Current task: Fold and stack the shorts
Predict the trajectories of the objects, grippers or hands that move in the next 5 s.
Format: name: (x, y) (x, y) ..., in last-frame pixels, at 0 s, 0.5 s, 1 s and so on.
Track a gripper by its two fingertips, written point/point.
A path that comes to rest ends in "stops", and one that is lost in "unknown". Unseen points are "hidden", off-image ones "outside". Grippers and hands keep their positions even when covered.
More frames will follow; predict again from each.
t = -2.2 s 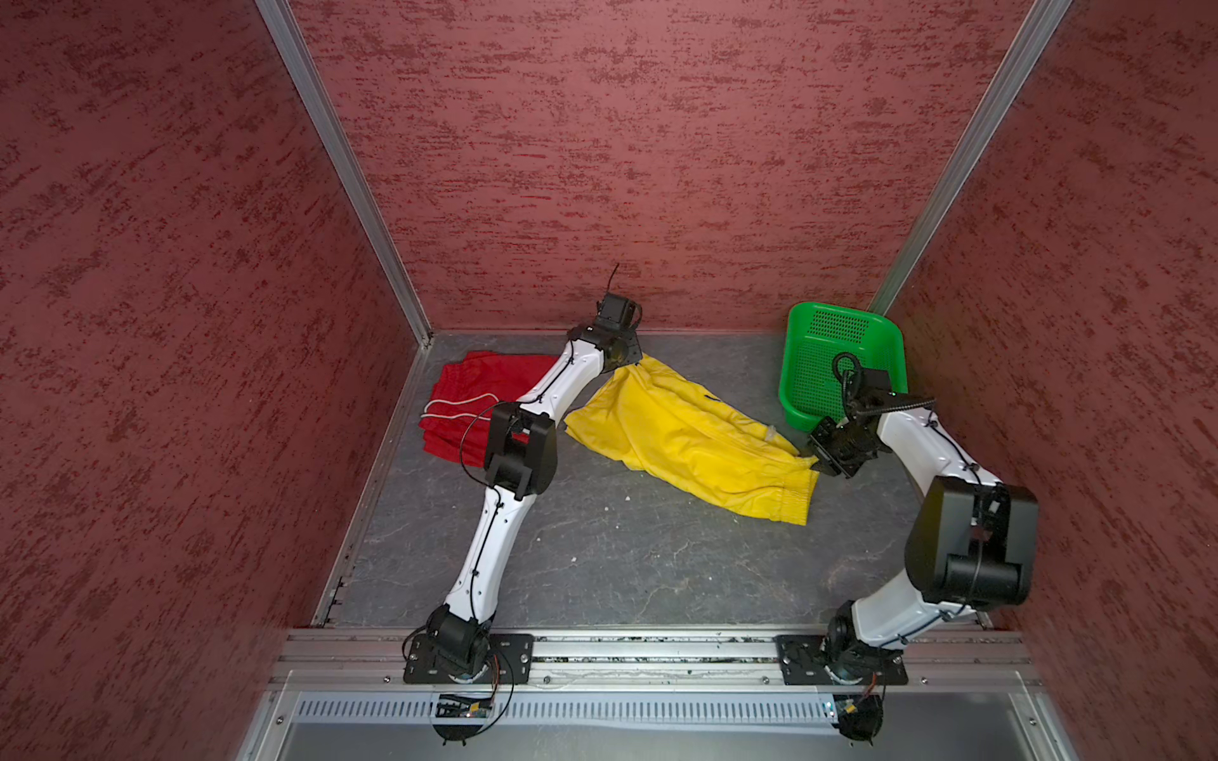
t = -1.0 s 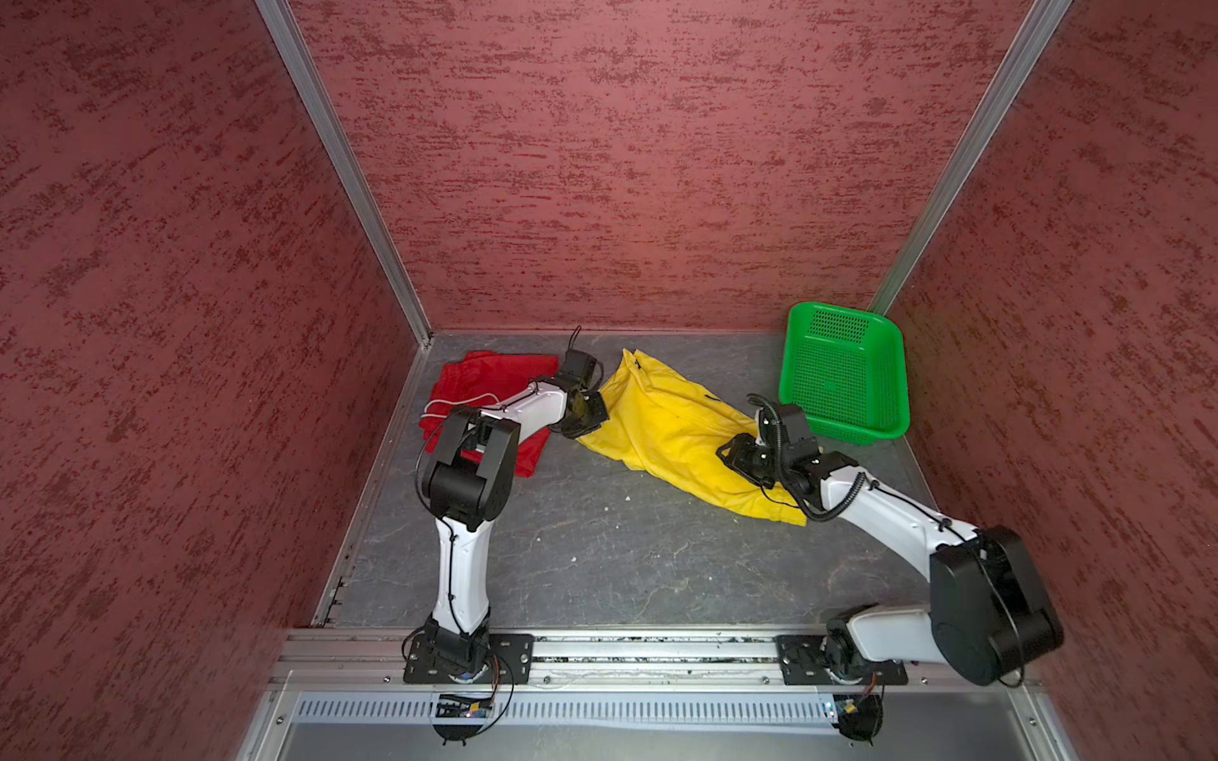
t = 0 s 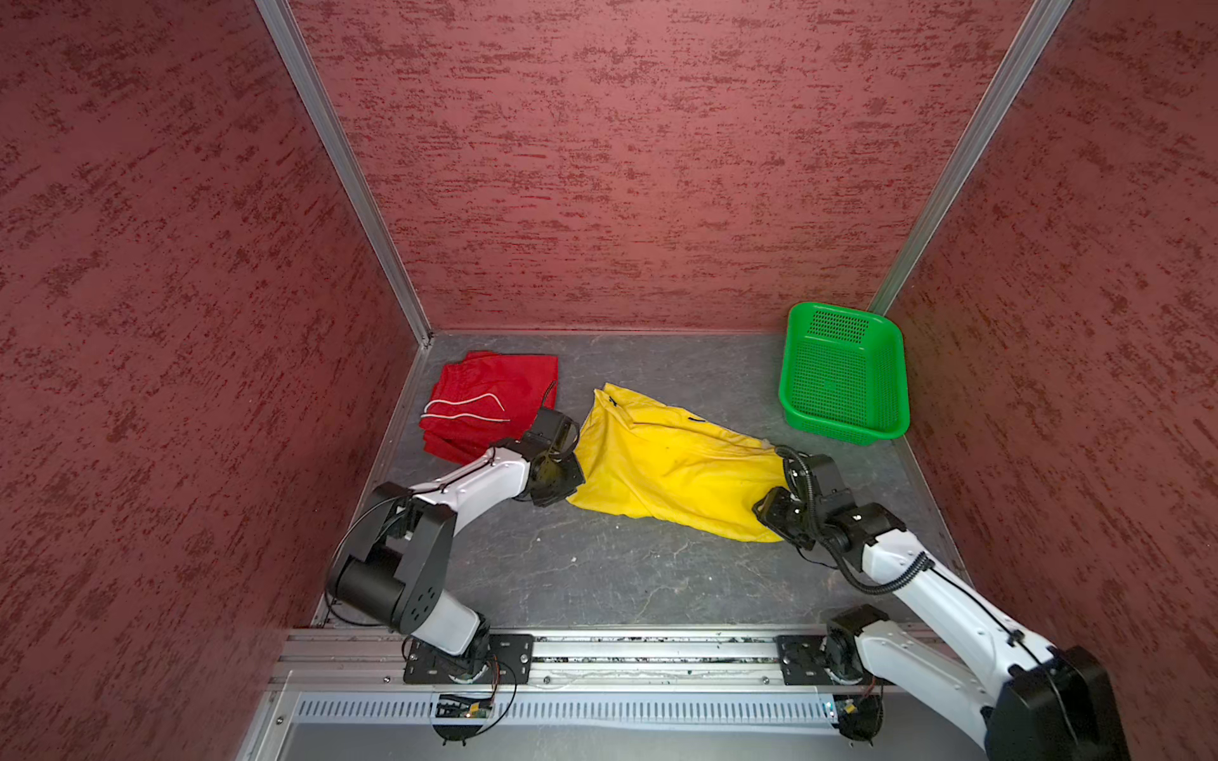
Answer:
yellow shorts: (676, 466) (676, 466) (676, 466) (675, 471) (674, 489) stops
robot's left gripper: (572, 488)/(573, 487) (583, 473)/(584, 473) (579, 491)/(580, 490) (566, 500)/(566, 499) (563, 503)/(566, 502) (569, 514)/(569, 514) (571, 510)/(571, 510) (555, 517)/(561, 514) (579, 469)/(579, 469) (572, 481)/(572, 481) (571, 472)/(574, 471)
robot's right gripper: (753, 508)/(770, 520) (699, 474)/(714, 481) (713, 506)/(729, 514) (730, 502)/(746, 511) (729, 492)/(747, 500) (638, 469)/(655, 471) (634, 449)/(650, 453) (661, 405)/(677, 409) (670, 480)/(684, 486) (708, 472)/(722, 481) (716, 454)/(730, 463)

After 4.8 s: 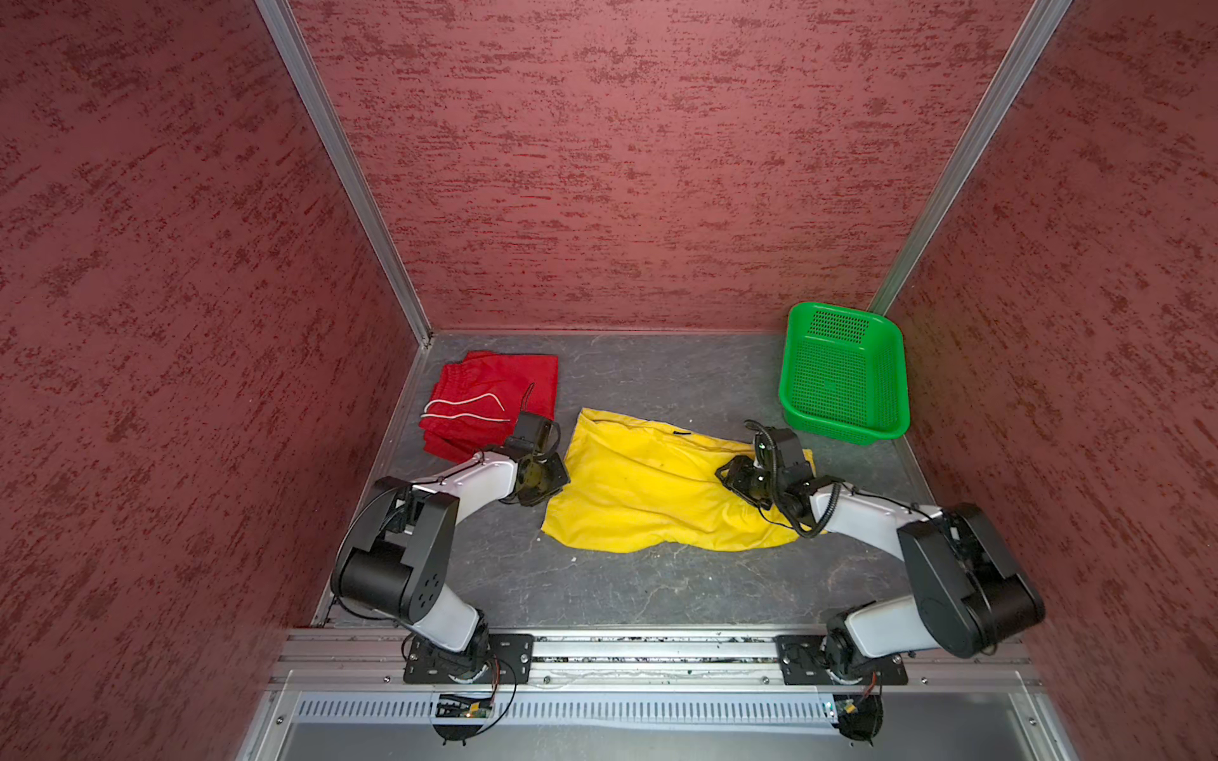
yellow shorts: (672, 487) (672, 489) (668, 500) (666, 504) (666, 504) (666, 504) (657, 509) (649, 512) stops
robot's left gripper: (559, 487)/(561, 486) (596, 438)/(596, 438) (610, 419)/(610, 419) (598, 405)/(602, 404) (630, 457)/(640, 456) (671, 490)/(680, 491) (647, 493)/(664, 496) (758, 495)/(775, 527) (772, 515)/(783, 553) (774, 527)/(776, 531) (761, 520)/(763, 524)
robot's right gripper: (717, 472)/(731, 482) (673, 473)/(686, 478) (656, 521)/(663, 523) (638, 494)/(652, 499) (687, 439)/(701, 447) (776, 483)/(787, 494) (754, 479)/(766, 491) (820, 433)/(833, 454) (822, 451)/(834, 475) (814, 456)/(827, 486) (787, 479)/(796, 515)

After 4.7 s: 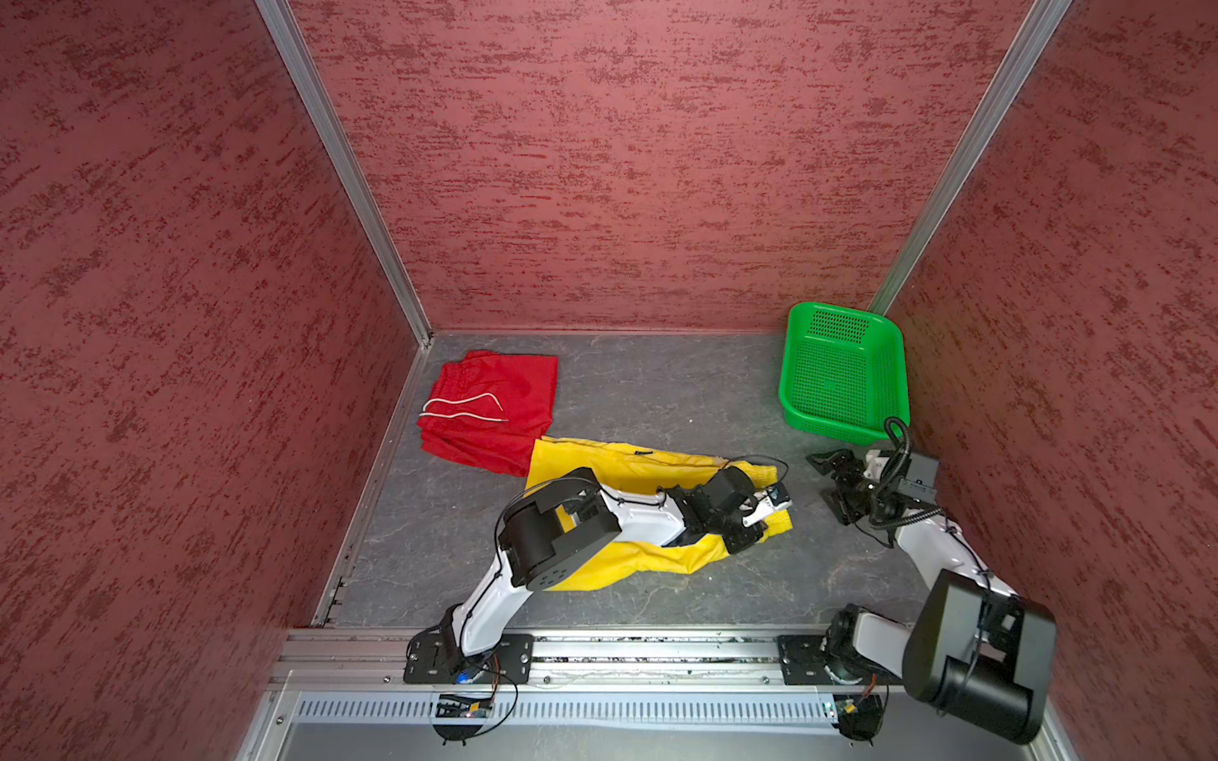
yellow shorts: (641, 512) (640, 512) (639, 512) (684, 493) (715, 474) (699, 474) (683, 474) (679, 473) stops
robot's left gripper: (763, 523)/(765, 527) (763, 520)/(765, 524) (762, 513)/(770, 529) (704, 471)/(724, 485) (617, 490)/(638, 485) (628, 492)/(637, 489) (628, 492)/(638, 488) (589, 496)/(610, 482) (591, 480)/(615, 460) (610, 483)/(634, 462) (640, 477)/(643, 475)
robot's right gripper: (808, 457)/(820, 490) (774, 486)/(782, 522) (762, 502)/(764, 508) (804, 463)/(808, 467) (815, 422)/(820, 426) (762, 404)/(768, 406) (670, 429)/(676, 430) (611, 441)/(640, 450) (669, 446)/(681, 451) (679, 482)/(686, 484) (674, 482)/(680, 484)

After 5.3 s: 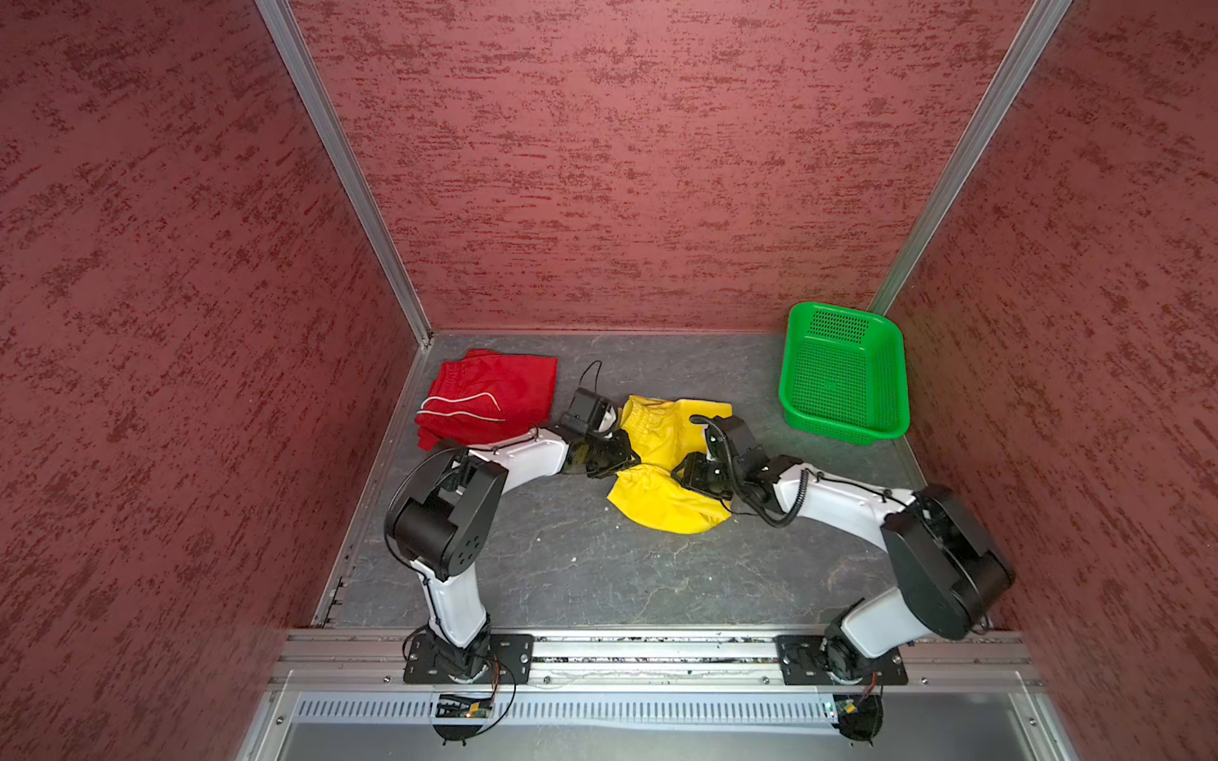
yellow shorts: (674, 464) (622, 430) (577, 403) (554, 395) (538, 386) (528, 380) (518, 379) (504, 388) (494, 396) stops
robot's left gripper: (635, 462)/(638, 460) (594, 413)/(598, 414) (552, 383)/(555, 385) (526, 377)/(530, 378) (520, 361)/(523, 363) (506, 359)/(510, 361) (495, 357)/(499, 358) (477, 375)/(481, 375) (419, 381)/(456, 378) (446, 349)/(480, 348) (469, 382)/(502, 376)
robot's right gripper: (673, 473)/(689, 479) (685, 470)/(702, 476) (690, 480)/(706, 487) (691, 482)/(707, 489) (692, 479)/(708, 486) (694, 479)/(710, 486) (695, 480)/(711, 488) (696, 481)/(713, 488) (697, 481)/(715, 488) (693, 467)/(711, 474) (694, 468)/(712, 476)

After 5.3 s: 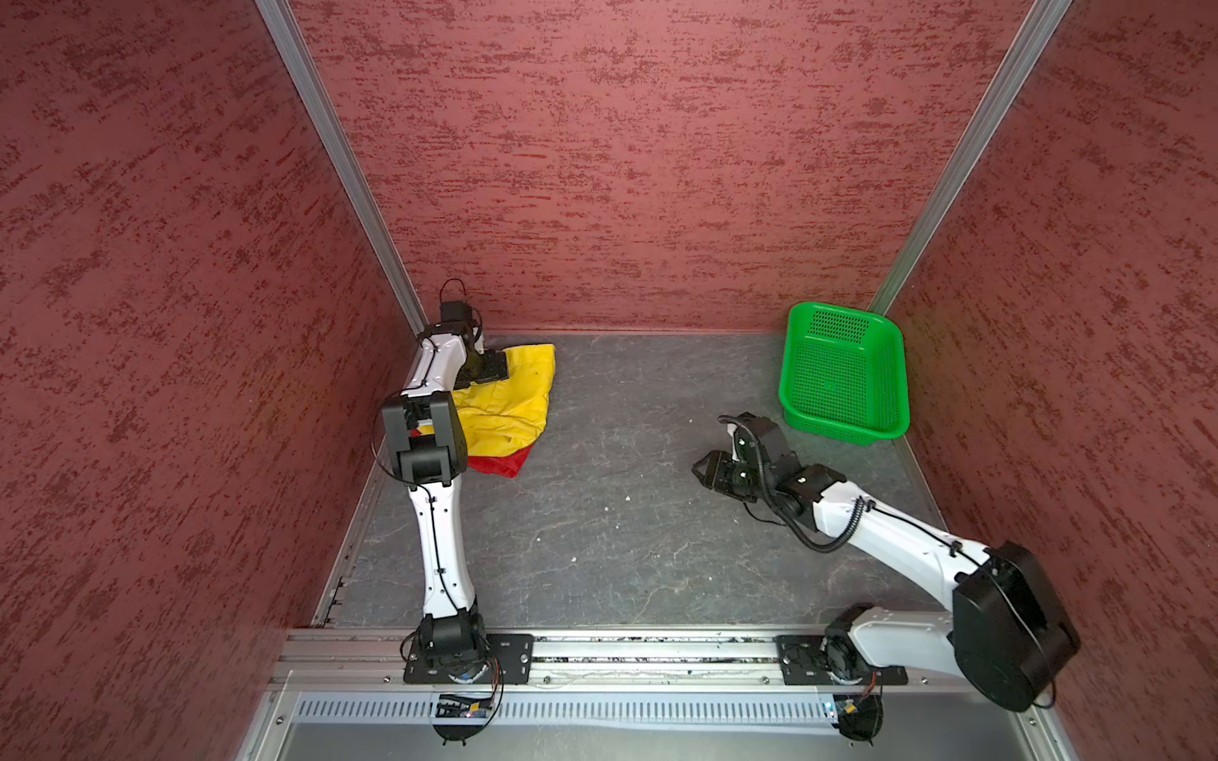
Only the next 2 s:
robot's left gripper: (470, 382)/(505, 375) (463, 324)/(515, 323) (480, 441)/(526, 439) (462, 439)/(507, 432) (467, 429)/(511, 422)
robot's right gripper: (694, 468)/(713, 476) (734, 411)/(773, 422) (793, 435)/(841, 443) (802, 425)/(849, 434) (799, 425)/(845, 434)

